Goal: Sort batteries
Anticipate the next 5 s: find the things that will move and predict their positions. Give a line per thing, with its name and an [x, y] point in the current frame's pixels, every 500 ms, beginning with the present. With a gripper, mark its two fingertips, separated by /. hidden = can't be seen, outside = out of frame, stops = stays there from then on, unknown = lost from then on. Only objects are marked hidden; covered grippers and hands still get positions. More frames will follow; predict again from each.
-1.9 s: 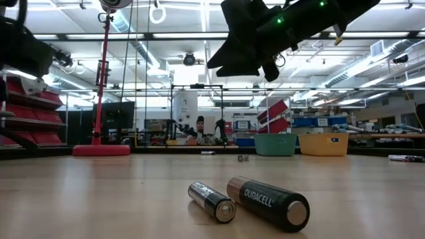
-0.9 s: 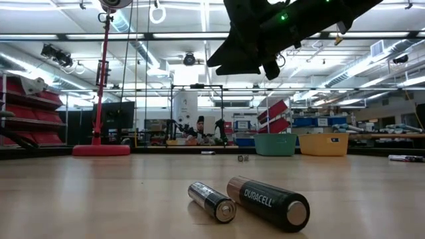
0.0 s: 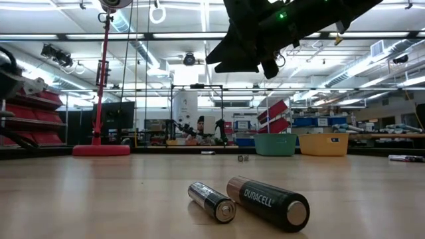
small dark battery: hidden hidden hidden hidden [58, 126] [153, 91] [197, 86] [200, 87] [211, 92] [259, 106] [307, 120]
robot's left gripper: outside outside outside outside outside [157, 89]/[157, 88] [200, 82]/[201, 81] [204, 81]/[204, 80] [199, 88]/[200, 87] [181, 113]/[183, 113] [183, 109]/[186, 108]
robot's right gripper: [208, 61]/[216, 68] [208, 62]/[216, 69] [208, 61]/[215, 69] [207, 57]/[215, 66] [206, 53]/[213, 64] [189, 57]/[197, 67] [191, 68]/[200, 75] [198, 76]/[200, 78] [209, 85]/[210, 85] [256, 109]/[258, 109] [302, 120]/[304, 119]

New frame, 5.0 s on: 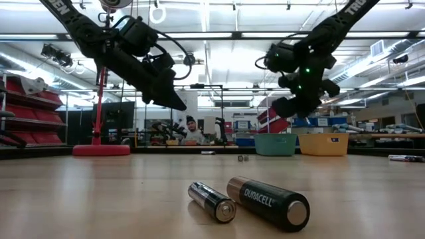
small dark battery: [307, 120] [318, 131] hidden hidden hidden hidden hidden hidden hidden hidden hidden
silver and black battery: [401, 158] [401, 158] [401, 158] [401, 158] [401, 158] [400, 158] [361, 158] [350, 158] [345, 158] [339, 158] [337, 158]
silver and black battery: [411, 159] [411, 159] [411, 159] [411, 159] [410, 159] [408, 159] [365, 159] [354, 159] [349, 159] [349, 159] [353, 158]
robot's left gripper: [183, 109]/[186, 108] [182, 109]/[184, 109] [183, 107]/[185, 106] [189, 109]/[191, 109] [191, 116]/[192, 115] stops
robot's right gripper: [302, 120]/[304, 119] [314, 131]/[322, 127] [366, 134]/[377, 129] [404, 159]/[414, 153] [402, 163]/[408, 160] [401, 163]/[403, 162] [354, 160]/[357, 159] [345, 160]/[350, 160] [342, 160]/[344, 160] [326, 158]/[329, 158] [328, 158]/[332, 158]

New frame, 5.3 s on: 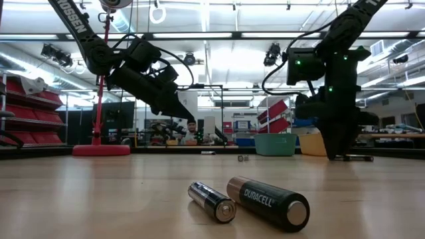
silver and black battery: [340, 158] [344, 158] [315, 131] [327, 130] hidden hidden hidden hidden hidden hidden hidden
silver and black battery: [360, 158] [375, 157] [386, 157] [396, 156] [403, 156] [403, 156] [403, 156] [403, 156] [401, 156] [377, 149] [342, 129]
robot's right gripper: [332, 159]/[339, 159] [341, 162]/[342, 162] [314, 130]/[315, 129] [323, 126]/[326, 124] [348, 127]/[357, 121] [400, 149]/[407, 144] [407, 156]/[413, 152] [399, 161]/[405, 157] [398, 163]/[401, 161] [386, 157]/[388, 156] [334, 120]/[335, 119]

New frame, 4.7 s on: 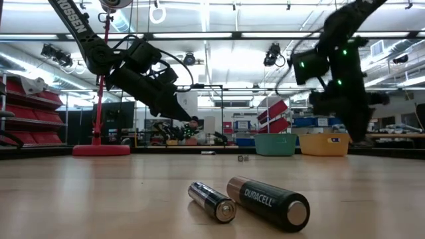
silver and black battery: [362, 143] [328, 119] hidden hidden hidden hidden hidden hidden hidden hidden hidden
robot's left gripper: [189, 120]/[190, 119] [190, 119]/[192, 117] [189, 122]/[191, 121] [191, 121]/[192, 119] [194, 115]/[195, 113] [184, 126]/[187, 125] [178, 133]/[180, 132] [179, 132]/[181, 131] [180, 130]/[182, 130] [192, 138]/[195, 136] [197, 148]/[199, 147]
robot's right gripper: [359, 143]/[360, 142] [325, 114]/[326, 114] [317, 112]/[323, 111] [281, 113]/[287, 115] [227, 114]/[233, 115] [210, 127]/[213, 126] [210, 147]/[211, 147] [215, 147]/[215, 147] [212, 153]/[212, 152] [214, 151]/[215, 151] [219, 151]/[219, 151]

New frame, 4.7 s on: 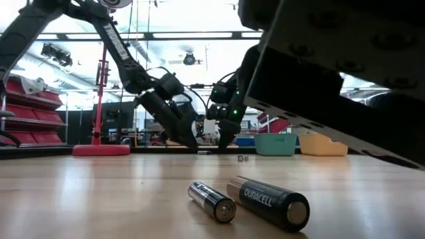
silver and black battery: [204, 153] [204, 153] [204, 153] [205, 153] [209, 153] [215, 154] [218, 154] [221, 155] [225, 155] stops
robot's left gripper: [194, 148]/[197, 146] [196, 147]/[199, 146] [198, 138]/[199, 138] [197, 150]/[198, 150] [203, 153]/[203, 153] [204, 154]/[204, 154] [209, 156]/[210, 156] [201, 137]/[201, 137] [180, 131]/[180, 131] [170, 130]/[170, 130] [181, 125]/[181, 125]
robot's right gripper: [218, 152]/[218, 151] [218, 151]/[219, 151] [223, 144]/[223, 144] [220, 123]/[220, 123] [222, 125]/[222, 125] [233, 150]/[233, 151] [233, 152]/[233, 153] [232, 154]/[230, 153] [234, 153]/[233, 152] [225, 146]/[228, 146] [229, 148]/[230, 148]

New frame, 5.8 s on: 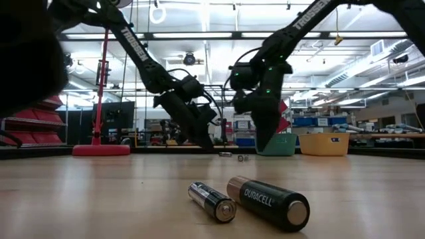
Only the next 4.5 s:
robot's right gripper: [259, 148]/[260, 149] [262, 112]/[263, 114] [264, 99]/[265, 101] [264, 99]/[265, 101] [265, 99]/[267, 101] [265, 99]/[266, 101] [259, 96]/[260, 98] [242, 102]/[244, 103] [235, 128]/[236, 128] [242, 102]/[243, 103]

